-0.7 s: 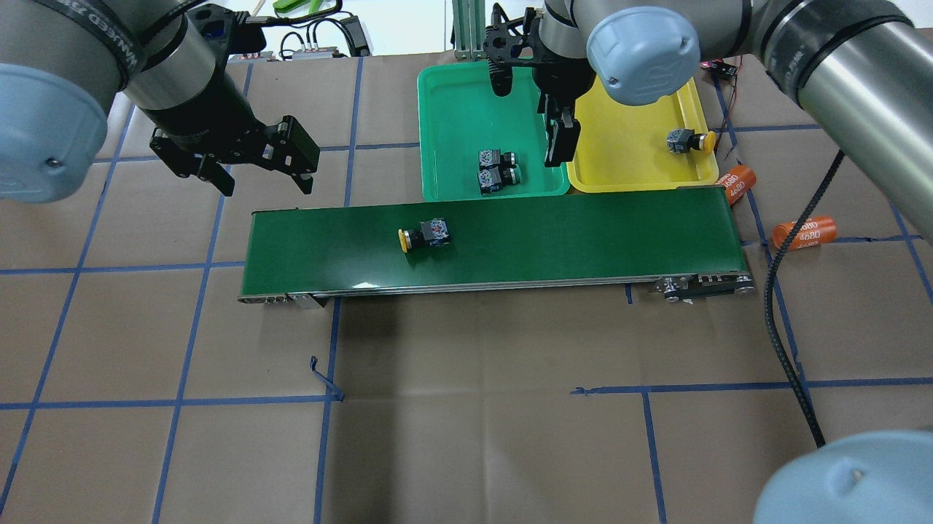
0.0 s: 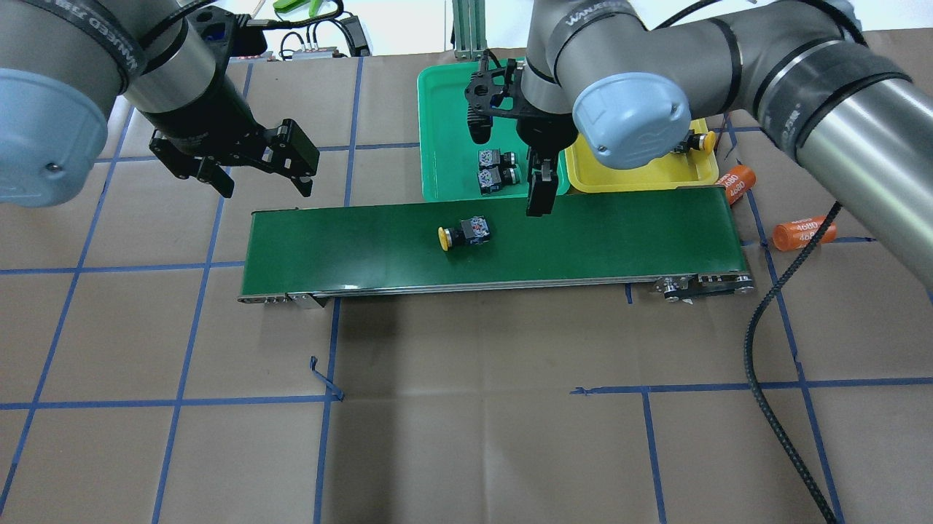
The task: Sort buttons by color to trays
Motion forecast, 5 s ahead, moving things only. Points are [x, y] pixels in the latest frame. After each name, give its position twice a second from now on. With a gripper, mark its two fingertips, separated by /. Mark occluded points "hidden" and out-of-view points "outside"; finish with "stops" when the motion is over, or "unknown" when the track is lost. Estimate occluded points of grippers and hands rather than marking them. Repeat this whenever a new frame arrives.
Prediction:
yellow-capped black push button: [465, 233] [491, 234] [519, 234] [552, 232] [578, 226] [602, 218] [625, 172] [646, 120] [640, 138] stops
robot's right gripper: [534, 212]/[535, 161] [510, 234]/[508, 182] [530, 246]/[518, 195] [567, 244]/[557, 195] [594, 240]/[585, 199] [616, 221]/[611, 199] [650, 161]/[644, 138] [656, 120]/[652, 99] [648, 138]/[644, 103] [660, 142]/[663, 97] [658, 161]/[688, 122]

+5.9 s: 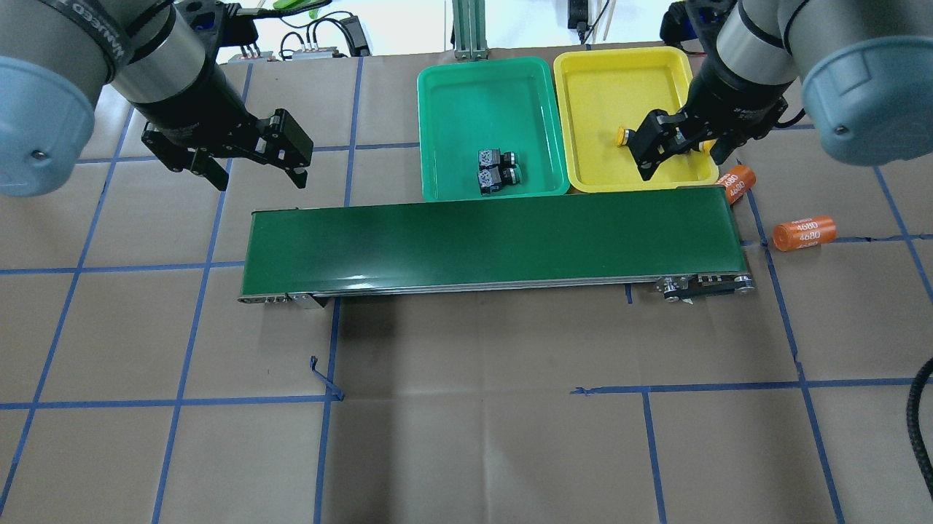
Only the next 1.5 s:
robot's right gripper: [645, 172]/[712, 159] [651, 169]/[728, 171] [643, 170]/[725, 176] [652, 172]/[733, 171]

